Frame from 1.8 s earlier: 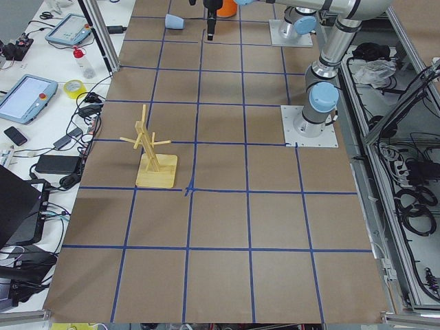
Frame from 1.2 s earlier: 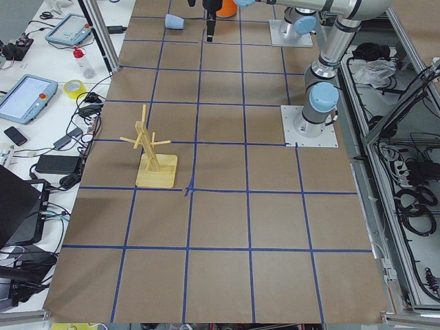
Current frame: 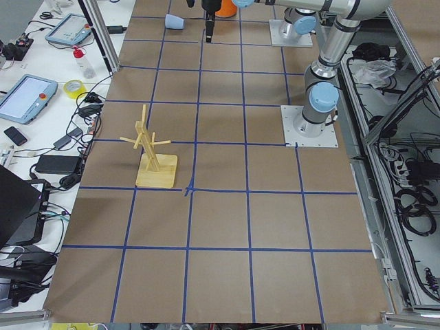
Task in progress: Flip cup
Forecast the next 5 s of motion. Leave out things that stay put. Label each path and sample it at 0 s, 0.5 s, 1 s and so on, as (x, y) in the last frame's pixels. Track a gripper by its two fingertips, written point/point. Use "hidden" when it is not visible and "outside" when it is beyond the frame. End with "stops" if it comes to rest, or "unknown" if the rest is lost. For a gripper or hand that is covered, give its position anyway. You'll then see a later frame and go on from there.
robot's right gripper: outside outside outside (178, 11)/(180, 3) (177, 23)/(179, 14) (175, 27)/(177, 18) (174, 28)/(175, 19) (172, 27)/(173, 18) (172, 29)/(174, 20) (175, 30)/(176, 25) (175, 27)/(175, 25)

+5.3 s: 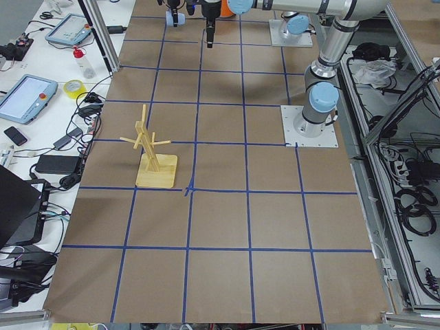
light blue cup: (175, 19) (178, 37) (182, 44) (187, 49) (189, 54) (191, 59) (192, 62) (193, 66) (194, 70) (195, 73) (195, 76)
robot's right gripper: (176, 27)/(175, 25) (180, 41)/(179, 40) (188, 56)/(186, 54) (192, 57)/(189, 56) (193, 59)/(190, 58) (195, 63)/(192, 62) (194, 67)/(190, 67) (196, 70)/(193, 70) (197, 75)/(193, 75) (197, 78)/(194, 78) (201, 81)/(193, 81)

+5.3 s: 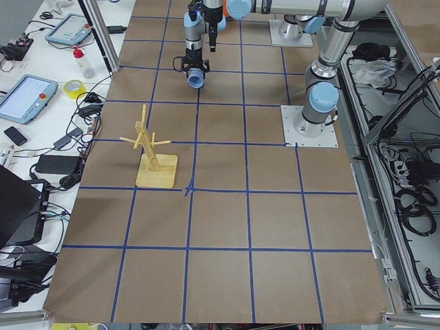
robot's left gripper: (213, 53)/(213, 40) (213, 53)/(213, 40) (213, 53)/(213, 40) (207, 53)/(210, 40) (200, 58)/(204, 43) (192, 64)/(197, 48) (189, 67)/(193, 51) (186, 77)/(191, 60) (192, 84)/(195, 67) (198, 83)/(199, 66) (199, 81)/(199, 64)
robot's right gripper: (204, 80)/(190, 79) (200, 73)/(184, 71) (198, 58)/(182, 55) (196, 32)/(183, 29) (203, 3)/outside outside outside outside outside outside outside

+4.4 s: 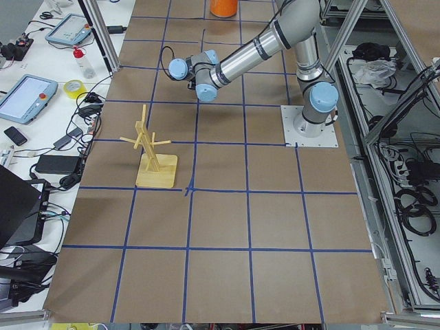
light blue cup: hidden hidden hidden hidden hidden hidden hidden hidden hidden (174, 82) (170, 101)
robot's left gripper: (197, 84)/(198, 67) (199, 81)/(199, 64) (201, 80)/(201, 64) (202, 77)/(201, 62) (203, 73)/(202, 60) (202, 67)/(202, 63) (202, 64)/(201, 63) (194, 64)/(194, 63) (183, 67)/(183, 66) (176, 84)/(176, 83) (174, 99)/(175, 98)

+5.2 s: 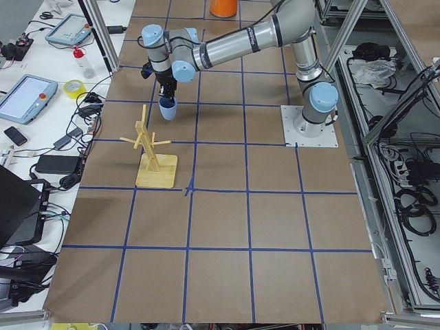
robot's left gripper: (173, 101)/(174, 101) (175, 105)/(176, 104) (177, 106)/(177, 105) (176, 107)/(177, 106) (175, 109)/(178, 104) (168, 98)/(175, 87) (181, 70)/(186, 58) (206, 46)/(206, 34) (207, 45)/(205, 32) (208, 43)/(206, 30) (212, 44)/(210, 31)

